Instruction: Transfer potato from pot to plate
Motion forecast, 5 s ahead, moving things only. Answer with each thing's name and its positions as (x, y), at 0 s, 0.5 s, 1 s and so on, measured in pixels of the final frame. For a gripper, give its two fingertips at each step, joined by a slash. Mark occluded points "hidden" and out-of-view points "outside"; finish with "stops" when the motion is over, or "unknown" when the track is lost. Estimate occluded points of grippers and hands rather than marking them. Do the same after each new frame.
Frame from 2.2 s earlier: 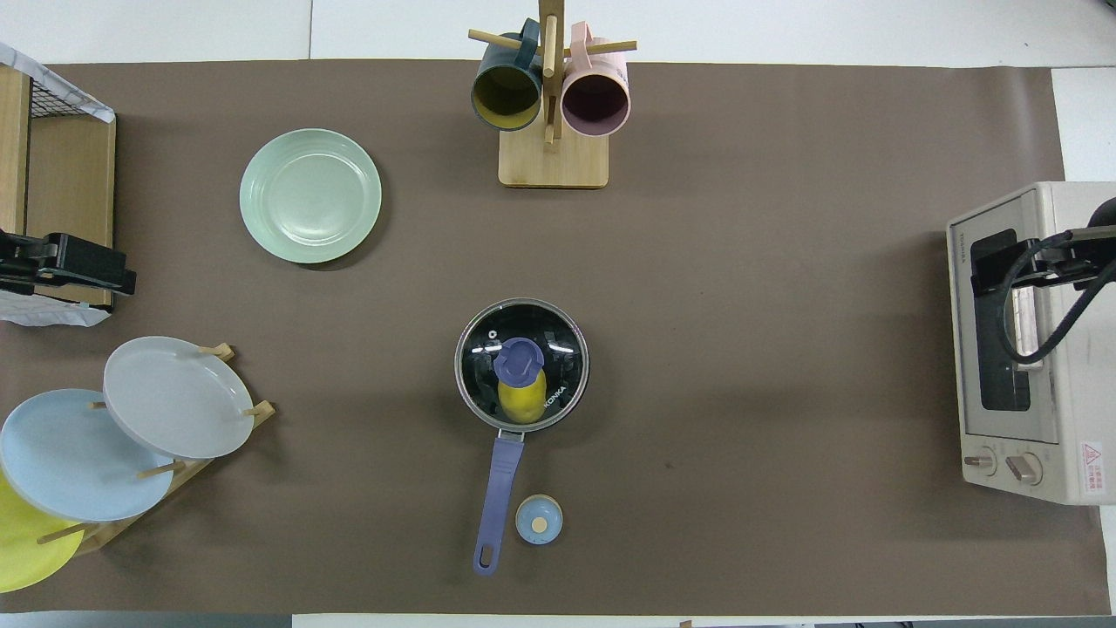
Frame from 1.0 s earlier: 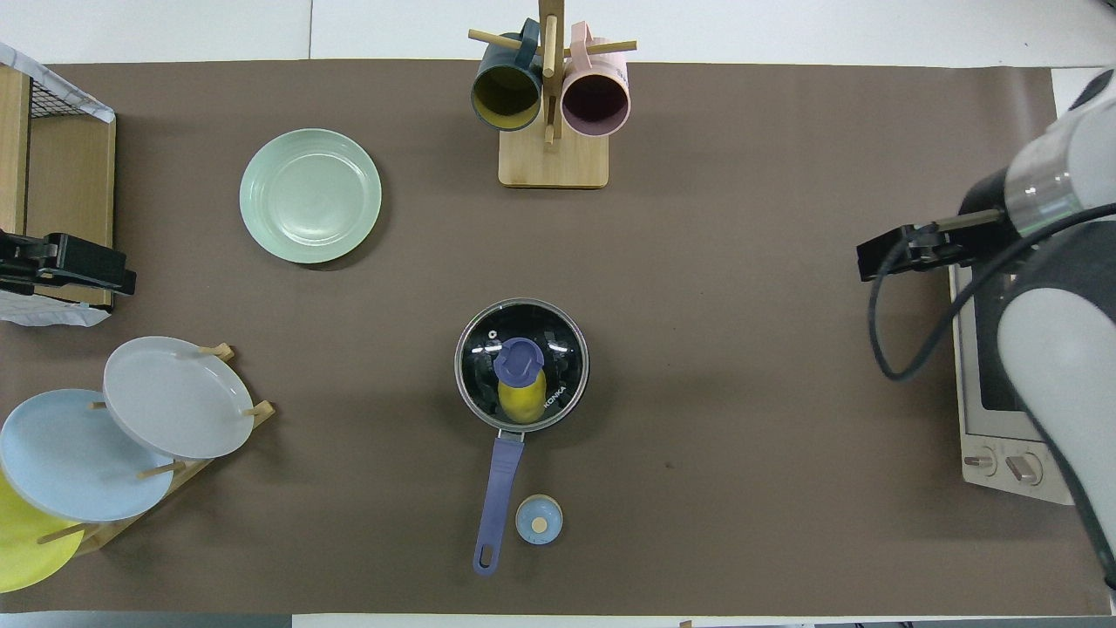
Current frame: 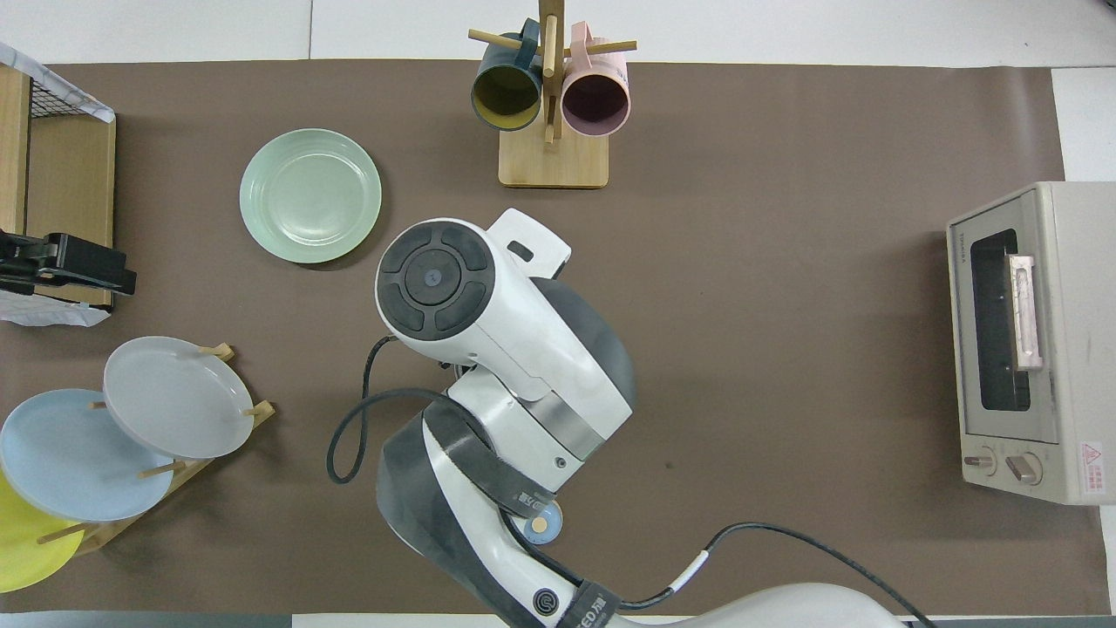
glass lid with blue knob: hidden hidden hidden hidden hidden (528, 344) (678, 281) (837, 298) (838, 322) stops
robot's left gripper: (123, 282)/(25, 282) (123, 282)/(25, 282) (123, 282)/(25, 282) (123, 282)/(25, 282) (123, 282)/(25, 282) (127, 284)/(30, 284) (239, 272)/(142, 281) (491, 348)/(413, 359) (549, 364)/(483, 375) (558, 381)/(495, 393) (565, 386)/(504, 399)
robot's right gripper: (547, 325)/(473, 338) (551, 328)/(481, 340) (556, 340)/(487, 352) (555, 347)/(496, 358) (548, 347)/(503, 356) (609, 287)/(559, 298) (819, 221)/(771, 239) (864, 278)/(824, 295) (870, 307)/(831, 324) (904, 272)/(841, 297) (1007, 266)/(919, 285)

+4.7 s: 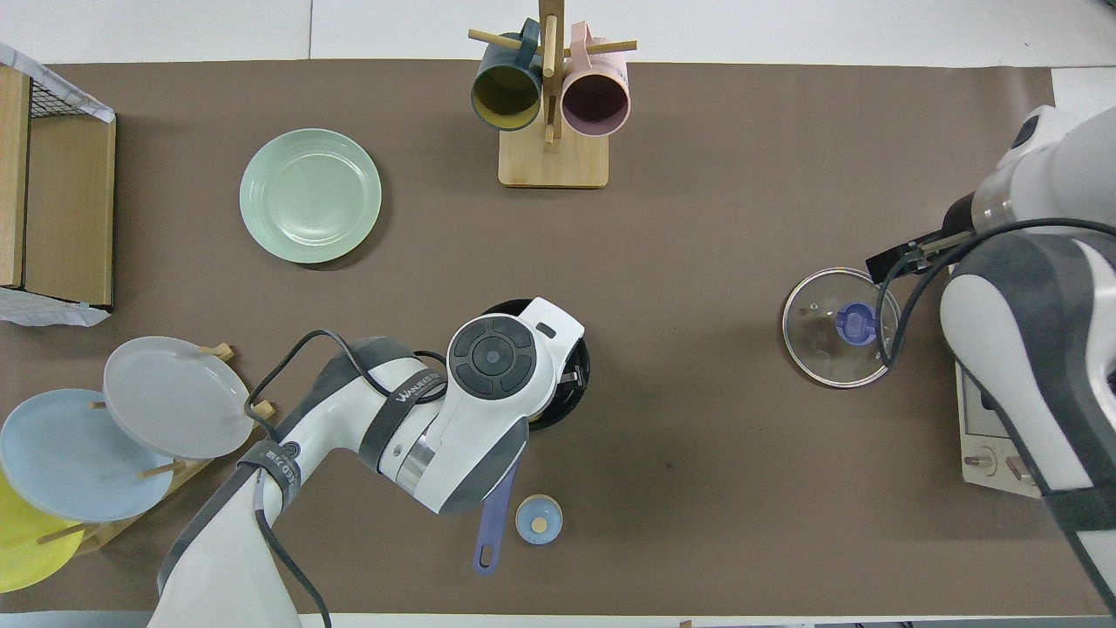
yellow potato: hidden hidden (535, 389) (519, 372) (416, 314) (336, 248) (311, 204) (308, 200) (314, 199) stops
robot's left gripper: (559, 384)/(497, 396) (565, 386)/(504, 398) (557, 385)/(518, 393) (537, 364)/(498, 374) (424, 291)/(377, 305) (305, 216)/(263, 224) (321, 195)/(283, 201) (322, 197)/(281, 199) (280, 181)/(213, 187) (131, 199)/(38, 212) (112, 280)/(14, 294)
robot's right gripper: (948, 249)/(874, 273) (1016, 276)/(927, 293) (1019, 275)/(931, 291) (1021, 270)/(932, 284) (1029, 268)/(939, 281) (1052, 264)/(959, 271) (1064, 260)/(970, 265) stops

